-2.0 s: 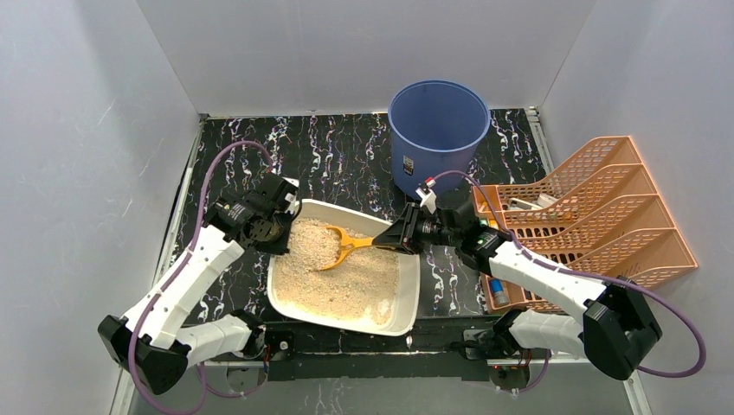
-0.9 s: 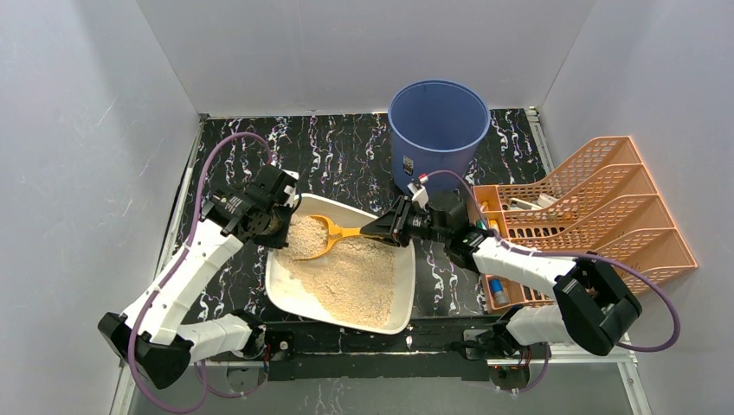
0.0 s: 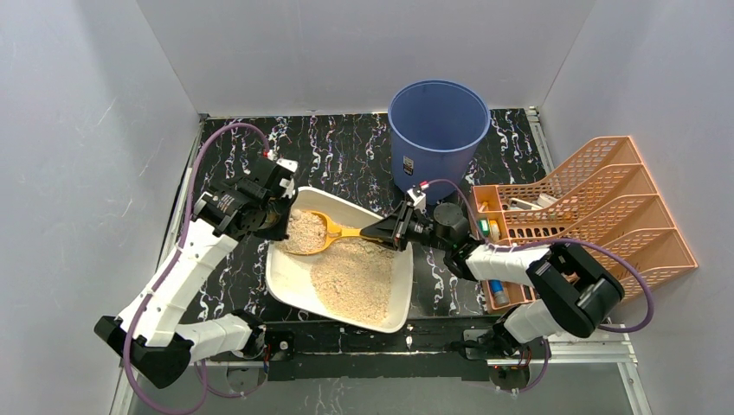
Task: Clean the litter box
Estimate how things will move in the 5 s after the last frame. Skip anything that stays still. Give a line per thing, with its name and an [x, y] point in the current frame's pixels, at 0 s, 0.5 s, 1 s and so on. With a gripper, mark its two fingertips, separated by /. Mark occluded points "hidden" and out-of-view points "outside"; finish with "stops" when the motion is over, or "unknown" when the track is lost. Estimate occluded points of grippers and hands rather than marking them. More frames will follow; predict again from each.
white litter tray: [339, 261] [342, 263] [344, 261] [344, 260] [341, 257] [342, 256] [344, 255] [345, 254] [346, 253] [349, 253] [359, 253]
yellow slotted litter scoop: [326, 233] [331, 235] [336, 236] [329, 238] [333, 247] [342, 245] [352, 237] [361, 230] [370, 222] stops
robot's right gripper: [361, 231]/[362, 234] [368, 233]/[369, 236] [369, 236]/[369, 239] [365, 235]/[365, 238] [368, 244]/[368, 248] [378, 243]/[378, 246] [394, 237]/[393, 238] [403, 231]/[402, 233] [411, 225]/[410, 227] stops

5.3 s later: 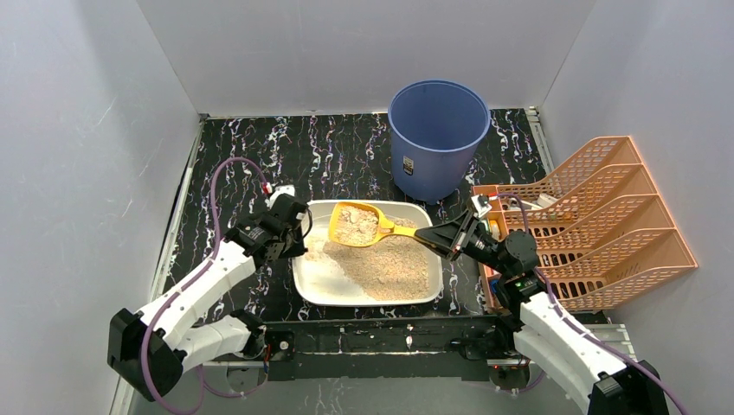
yellow slotted litter scoop: [375, 227] [371, 229] [366, 232] [359, 235] [354, 236] [355, 233] [357, 229] [361, 210] [393, 150] [435, 120] [470, 104]
robot's left gripper: [293, 247]/[297, 247] [283, 247]/[305, 246] [254, 220]/[289, 214] [241, 212]/[283, 204] [237, 209]/[280, 202] [240, 210]/[282, 203] stops
robot's right gripper: [416, 230]/[415, 233] [413, 232]/[412, 235] [405, 235]/[404, 238] [399, 234]/[398, 237] [393, 232]/[393, 235] [393, 233]/[393, 236] [396, 229]/[396, 232] [401, 219]/[401, 221] [433, 166]/[433, 169] [467, 130]/[469, 133] [480, 126]/[487, 128]

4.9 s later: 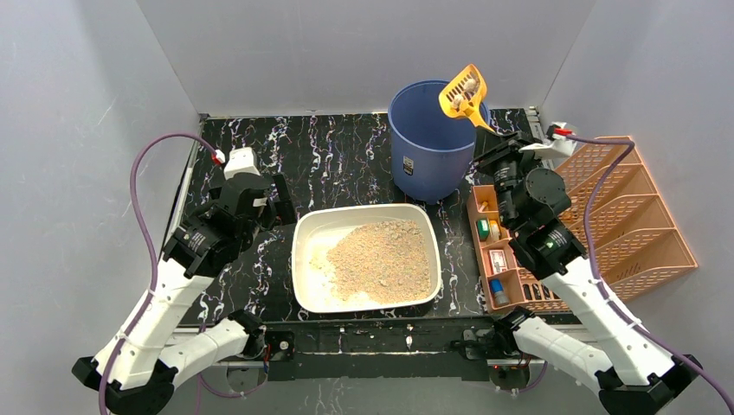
yellow slotted litter scoop: [469, 103] [466, 99] [457, 94] [432, 105] [419, 165] [415, 223] [418, 248] [419, 256] [417, 256] [414, 256] [410, 251]
robot's left gripper: [246, 209]/[288, 206] [246, 214]/[288, 211] [253, 222]/[294, 221] [264, 235]/[302, 235] [283, 229]/[319, 233] [298, 206]/[330, 220] [315, 202]/[341, 220] [325, 210]/[337, 220] [323, 236]/[326, 238] [309, 265]/[312, 266] [313, 269]/[323, 268]
robot's right gripper: [480, 126]/[486, 129] [469, 124]/[477, 123] [458, 116]/[464, 111] [451, 112]/[458, 106] [441, 168]/[446, 164] [444, 220]/[449, 217] [450, 238]/[455, 235] [447, 243]/[451, 241] [442, 242]/[446, 240] [440, 243]/[445, 242] [433, 237]/[439, 237]

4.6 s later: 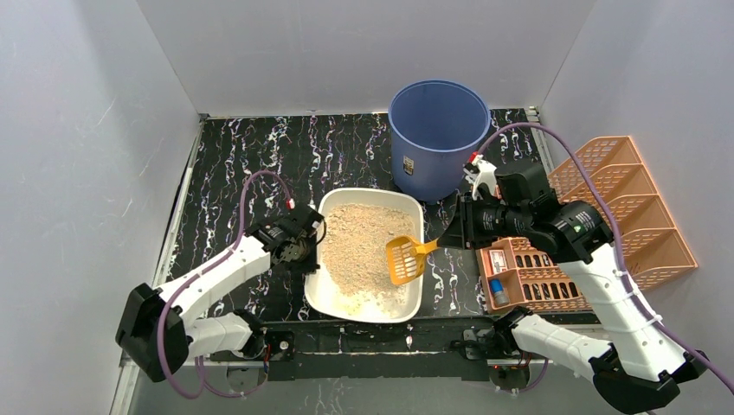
yellow slotted litter scoop: [414, 256] [409, 249] [404, 243] [400, 249] [397, 257] [394, 259] [390, 261] [390, 267] [392, 273] [393, 270] [384, 267]
robot's left gripper: [308, 270]/[311, 270] [313, 269]/[327, 268] [305, 232]/[331, 237] [310, 216]/[330, 222] [321, 205]/[325, 207] [312, 227]/[316, 227] [288, 262]/[303, 258] [282, 240]/[305, 242] [304, 243]/[307, 244] [301, 249]/[304, 250] [294, 252]/[297, 252]
robot's right gripper: [438, 241]/[443, 241] [433, 236]/[438, 236] [430, 231]/[435, 231] [427, 234]/[432, 234] [423, 245]/[428, 246] [417, 252]/[421, 254] [415, 249]/[419, 252] [416, 255]/[420, 257] [418, 262]/[422, 264] [418, 260]/[423, 261] [412, 262]/[416, 263]

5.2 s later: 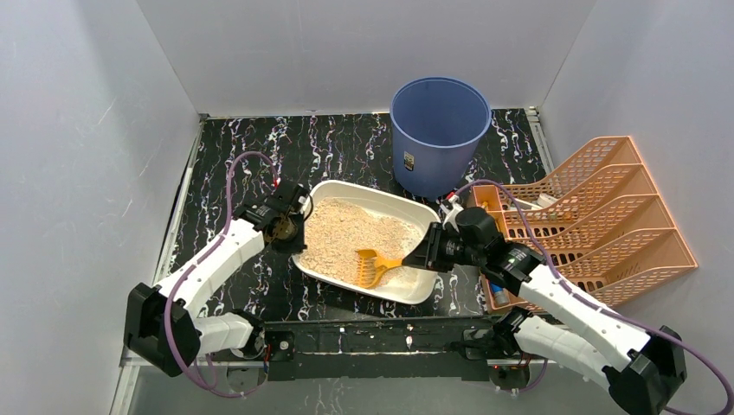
white litter tray: [366, 242] [361, 233] [355, 225] [354, 225] [363, 232] stops
yellow slotted litter scoop: [377, 266] [354, 252] [337, 239] [336, 239] [355, 248] [367, 236] [370, 225] [376, 213] [379, 207] [381, 202] [381, 201]
robot's left gripper: [294, 250]/[297, 250] [292, 238]/[295, 238] [287, 221]/[290, 221] [287, 228]/[290, 229] [291, 242]/[294, 243] [294, 249]/[297, 249] [298, 251]/[301, 251] [290, 248]/[313, 246] [283, 223]/[319, 218] [273, 214]/[311, 209] [266, 211]/[306, 207]
robot's right gripper: [403, 262]/[408, 263] [380, 252]/[384, 254] [362, 243]/[364, 245] [366, 251]/[367, 253] [386, 257]/[388, 259] [398, 249]/[399, 252] [403, 241]/[403, 243] [407, 234]/[407, 236] [413, 229]/[412, 231] stops

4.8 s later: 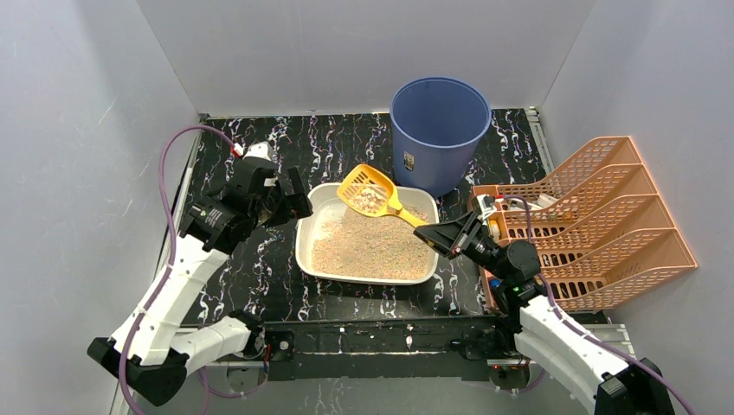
yellow slotted litter scoop: [381, 199] [381, 202] [379, 205] [379, 199] [389, 172] [428, 119] [452, 97] [450, 107] [449, 112] [449, 100] [438, 91]
robot's left gripper: [269, 212]/[308, 207] [264, 210]/[303, 206] [263, 210]/[303, 207] [264, 208]/[303, 206] [262, 207]/[302, 206] [264, 209]/[304, 209] [262, 210]/[302, 210] [260, 211]/[300, 211] [258, 213]/[298, 213] [257, 215]/[297, 216] [261, 223]/[300, 223]
robot's right gripper: [417, 226]/[415, 228] [413, 229]/[413, 231] [408, 235]/[407, 238] [412, 227]/[412, 229] [417, 204]/[417, 206] [443, 159]/[444, 161] [464, 132]/[469, 134] [463, 140]/[471, 138] [463, 151]/[468, 145] [471, 129]/[475, 123] [461, 131]/[468, 125]

